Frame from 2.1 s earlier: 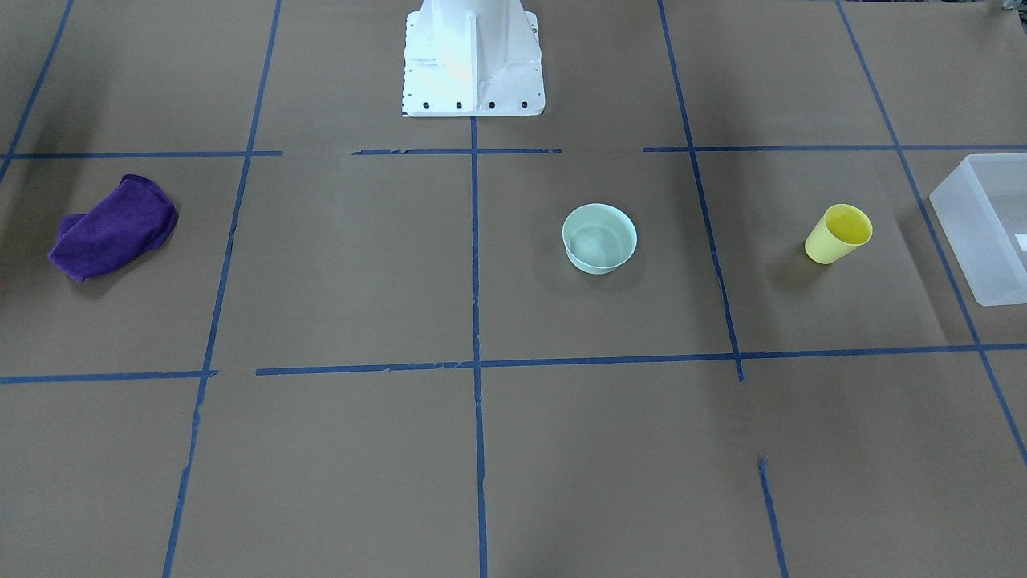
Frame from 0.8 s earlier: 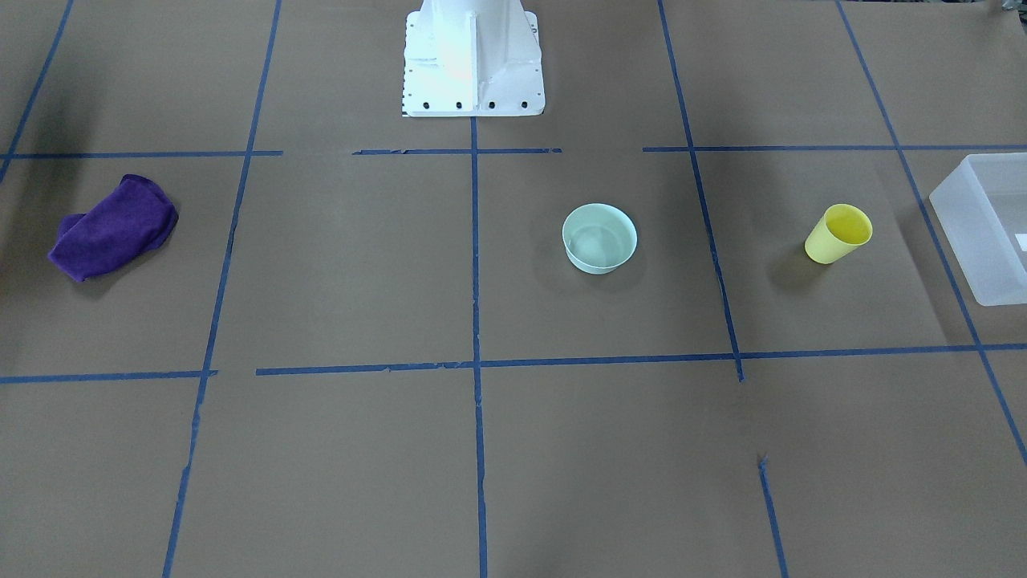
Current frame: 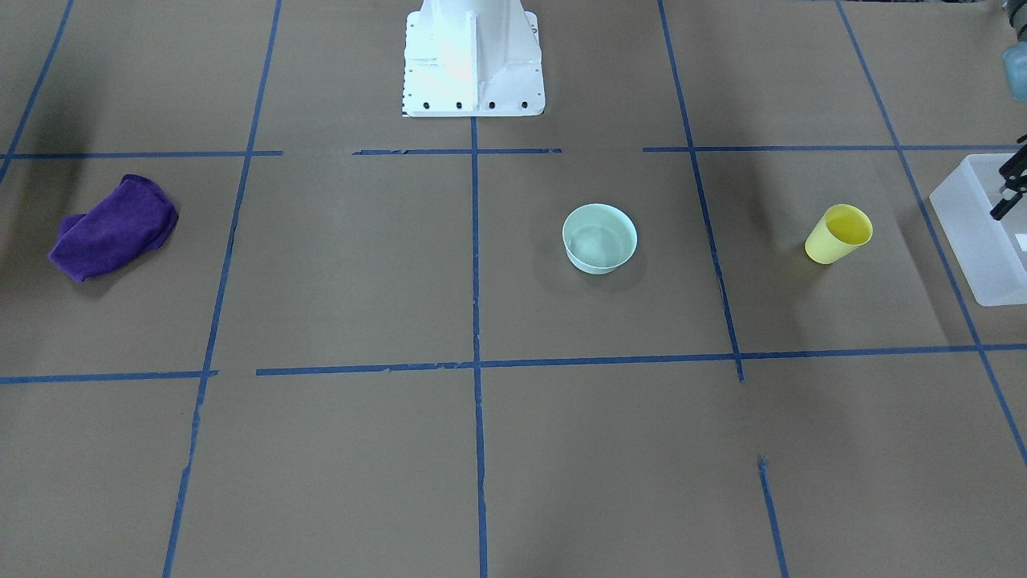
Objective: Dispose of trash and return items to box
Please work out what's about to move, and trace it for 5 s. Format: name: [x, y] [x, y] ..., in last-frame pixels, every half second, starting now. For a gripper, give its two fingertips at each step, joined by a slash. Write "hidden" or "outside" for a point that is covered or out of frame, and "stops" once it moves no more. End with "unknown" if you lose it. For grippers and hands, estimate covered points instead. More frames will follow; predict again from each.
yellow cup: [838, 234] [838, 234] [838, 234] [837, 234] [848, 231] [925, 208] [984, 191] hidden hidden [1022, 244] [1022, 244]
robot's left gripper: outside/[993, 221] [991, 249]/[933, 236] [917, 246]/[878, 240] [878, 243]/[847, 238] [859, 238]/[856, 238] [910, 215]/[908, 214] outside outside outside outside outside

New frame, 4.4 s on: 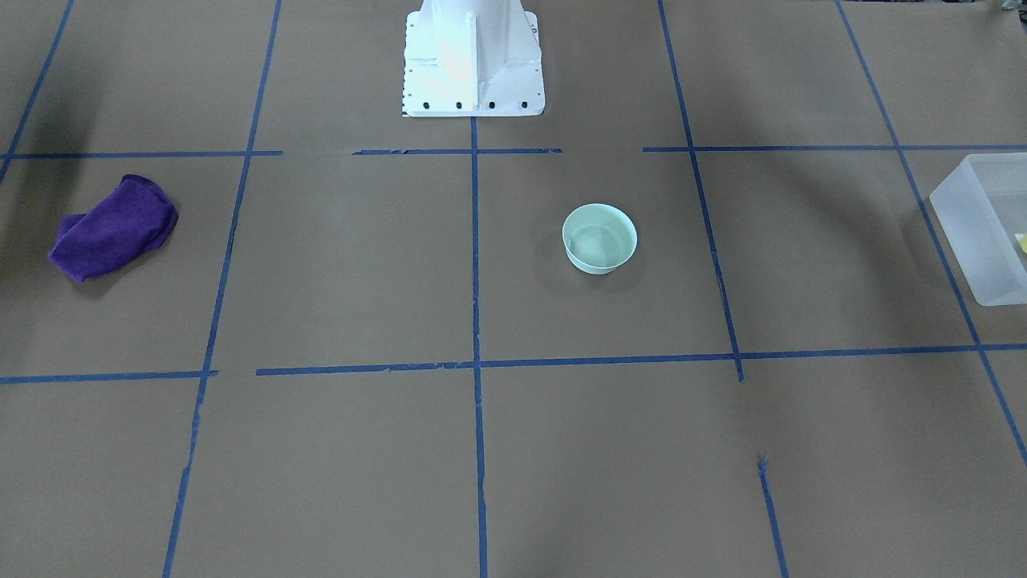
pale green bowl: [599, 239] [599, 239] [599, 239] [599, 239] [599, 239] [598, 239] [583, 242] [602, 234] [726, 245] [870, 246] [1001, 233]
robot's left gripper: outside outside outside/[1013, 227] [833, 262]/[778, 253] [652, 251]/[609, 255] [642, 247]/[604, 252] [624, 244]/[611, 245] [634, 233]/[633, 233] [750, 250]/[749, 249] [927, 249]/[925, 249] outside

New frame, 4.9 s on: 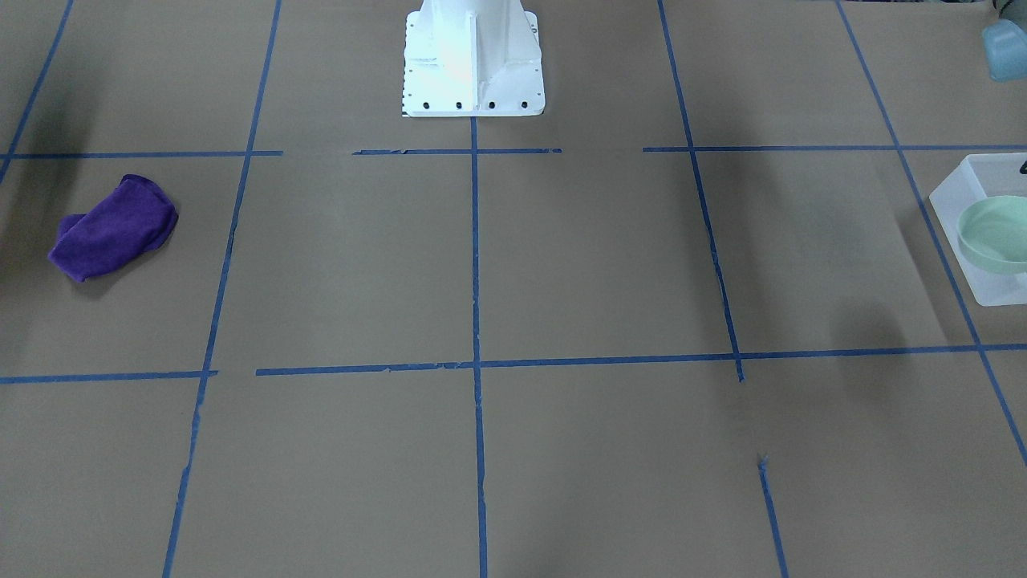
pale green bowl: [1000, 234] [1009, 223] [1019, 211] [1021, 219] [1017, 233] stops
robot's right gripper: outside outside outside outside outside [60, 235]/outside [133, 233]/[84, 237] [118, 220]/[78, 225] [119, 229]/[82, 235] [99, 235]/[98, 235] [82, 210]/[81, 210]

